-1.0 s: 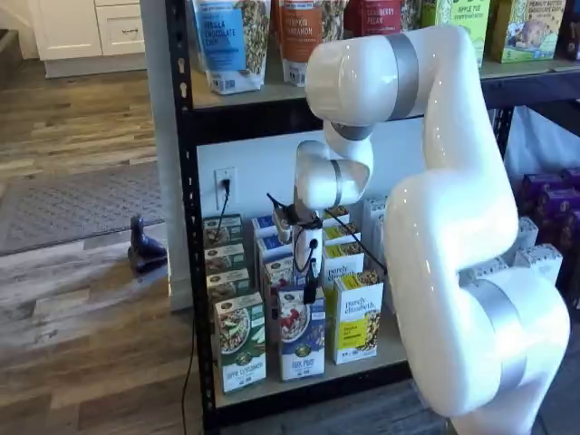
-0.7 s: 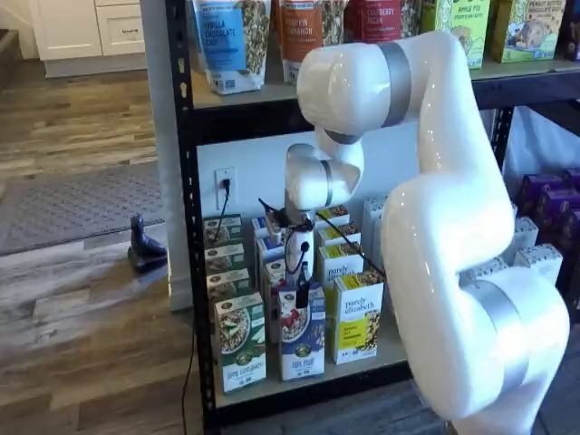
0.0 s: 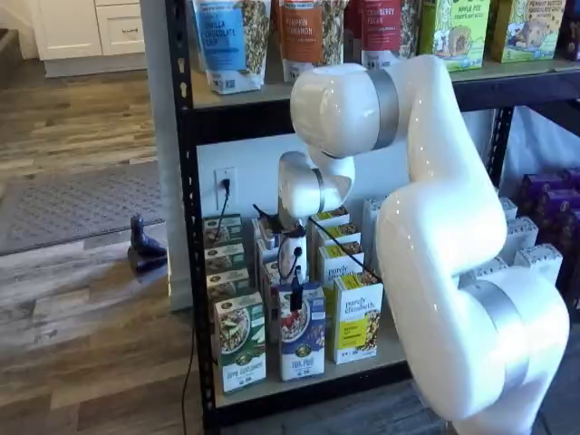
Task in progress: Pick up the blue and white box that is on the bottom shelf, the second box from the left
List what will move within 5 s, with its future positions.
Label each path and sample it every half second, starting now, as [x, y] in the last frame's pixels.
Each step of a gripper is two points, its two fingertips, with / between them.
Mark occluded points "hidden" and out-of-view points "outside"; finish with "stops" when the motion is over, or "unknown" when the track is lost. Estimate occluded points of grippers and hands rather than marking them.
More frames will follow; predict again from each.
robot gripper: [295, 309]/[292, 285] [296, 311]/[292, 287] [295, 316]/[292, 293] [297, 321]/[293, 297] [298, 324]/[294, 303] [298, 324]/[296, 310] [298, 324]/[296, 313] [297, 325]/[295, 313] [295, 328]/[293, 316] [296, 327]/[294, 315] [300, 325]/[298, 313]

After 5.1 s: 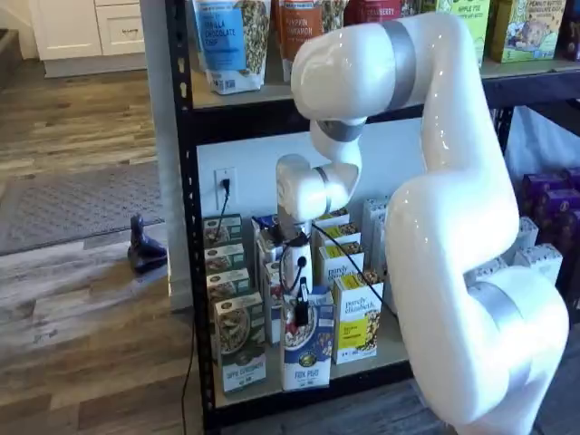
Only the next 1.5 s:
blue and white Flax Plus box: [306, 339] [312, 338] [313, 333] [311, 326]
robot gripper: [301, 324]/[299, 313] [308, 324]/[305, 311] [308, 318]/[305, 305] [306, 311]/[303, 298]

